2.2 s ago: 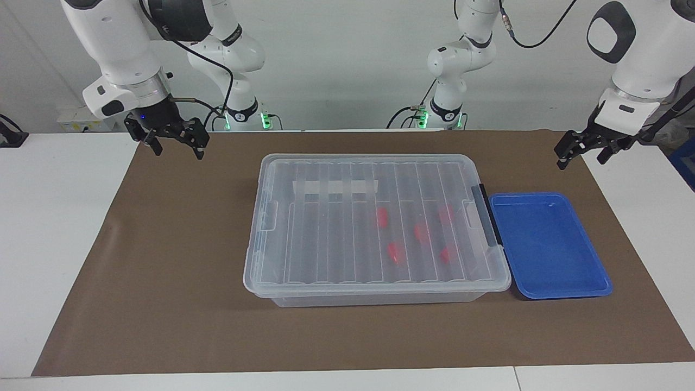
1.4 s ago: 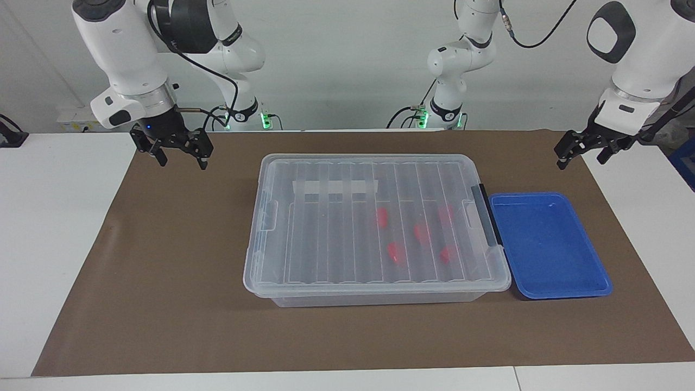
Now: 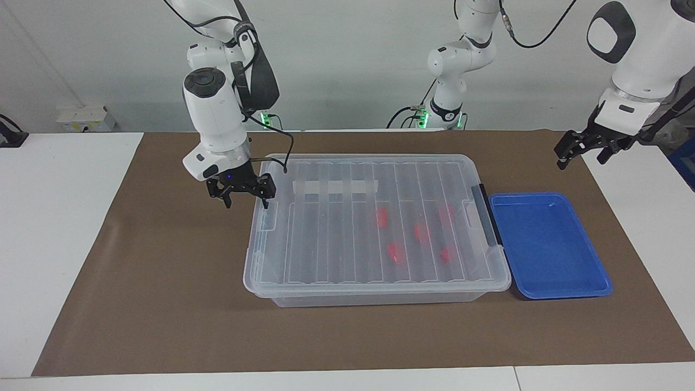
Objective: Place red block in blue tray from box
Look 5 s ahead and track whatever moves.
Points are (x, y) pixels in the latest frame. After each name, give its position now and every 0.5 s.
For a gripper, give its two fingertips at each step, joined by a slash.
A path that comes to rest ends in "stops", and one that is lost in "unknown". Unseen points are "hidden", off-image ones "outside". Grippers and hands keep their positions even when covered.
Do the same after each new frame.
clear plastic lid: (372, 223) (370, 223) (342, 223) (309, 223) (292, 223) (284, 223) (279, 223) stops
robot's left gripper: (563, 166)/(600, 161) (563, 166)/(600, 161) (563, 166)/(600, 161) (563, 166)/(600, 161) (561, 166)/(599, 161) (540, 173)/(572, 163) (463, 202)/(490, 190) (425, 216)/(451, 206) (415, 236)/(440, 227) (408, 235)/(433, 227) (413, 235)/(428, 231)
robot's right gripper: (230, 205)/(265, 206) (227, 201)/(260, 203) (199, 202)/(233, 202) (170, 205)/(205, 201) (154, 206)/(190, 200) (145, 205)/(181, 200) (140, 204)/(176, 199) (138, 204)/(174, 199) (155, 188)/(192, 189) (162, 161)/(200, 166) (164, 150)/(201, 156)

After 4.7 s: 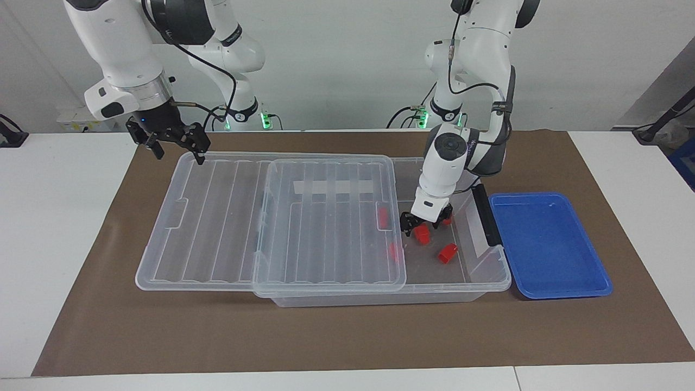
red block: (421, 234) (423, 235) (445, 211) (497, 191) (531, 197) (552, 212) (556, 231) (541, 238) stops
robot's left gripper: (408, 235)/(433, 228) (417, 234)/(426, 231) (433, 215)/(443, 211) (491, 183)/(502, 179) (550, 202)/(562, 202) (551, 215)/(563, 216) (546, 229)/(557, 230) (534, 236)/(545, 236) (534, 237)/(545, 237) (533, 238)/(544, 238) (524, 236)/(553, 235)
robot's right gripper: (162, 156)/(200, 161) (162, 150)/(199, 156) (161, 150)/(198, 156) (161, 150)/(198, 156) (161, 150)/(198, 156) (161, 150)/(198, 156) (157, 150)/(193, 157) (151, 187)/(158, 188) (150, 202)/(151, 202) (152, 204)/(152, 204) (161, 205)/(161, 205)

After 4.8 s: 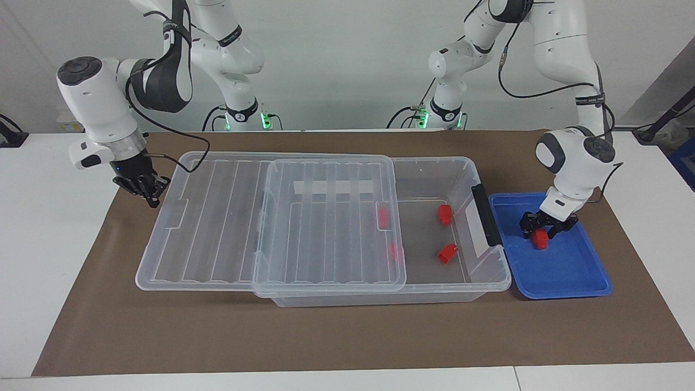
clear plastic lid: (276, 223) (284, 223) (326, 223) (364, 223) (370, 223) stops
robot's left gripper: (528, 237)/(549, 237) (526, 229)/(555, 229) (539, 189)/(572, 188) (529, 160)/(563, 159) (479, 161)/(512, 159) (472, 160)/(505, 158) (472, 161)/(506, 158) (465, 160)/(499, 158) (468, 160)/(501, 158) (478, 161)/(511, 158) (480, 163)/(514, 160)
robot's right gripper: (155, 204)/(155, 204) (181, 205)/(182, 205) (230, 201)/(230, 201) (247, 198)/(248, 198) (250, 198)/(251, 197) (255, 197)/(255, 197) (239, 194)/(240, 194) (190, 188)/(205, 188) (151, 166)/(189, 170) (145, 160)/(183, 164) (148, 148)/(185, 153)

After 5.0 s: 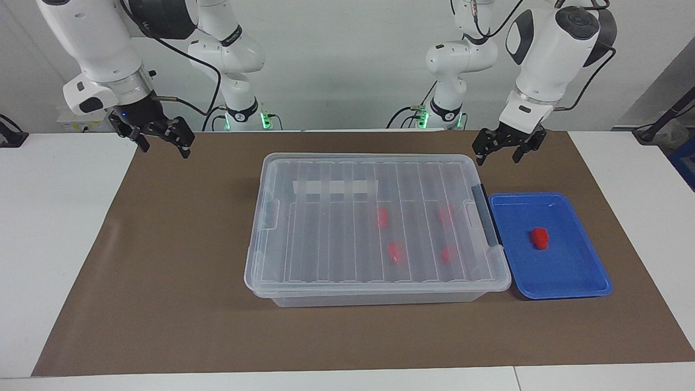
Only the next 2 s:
robot's left gripper: (480, 163)/(514, 160) (481, 163)/(515, 160) (484, 163)/(517, 160) (491, 149)/(525, 146) (520, 137)/(555, 132)

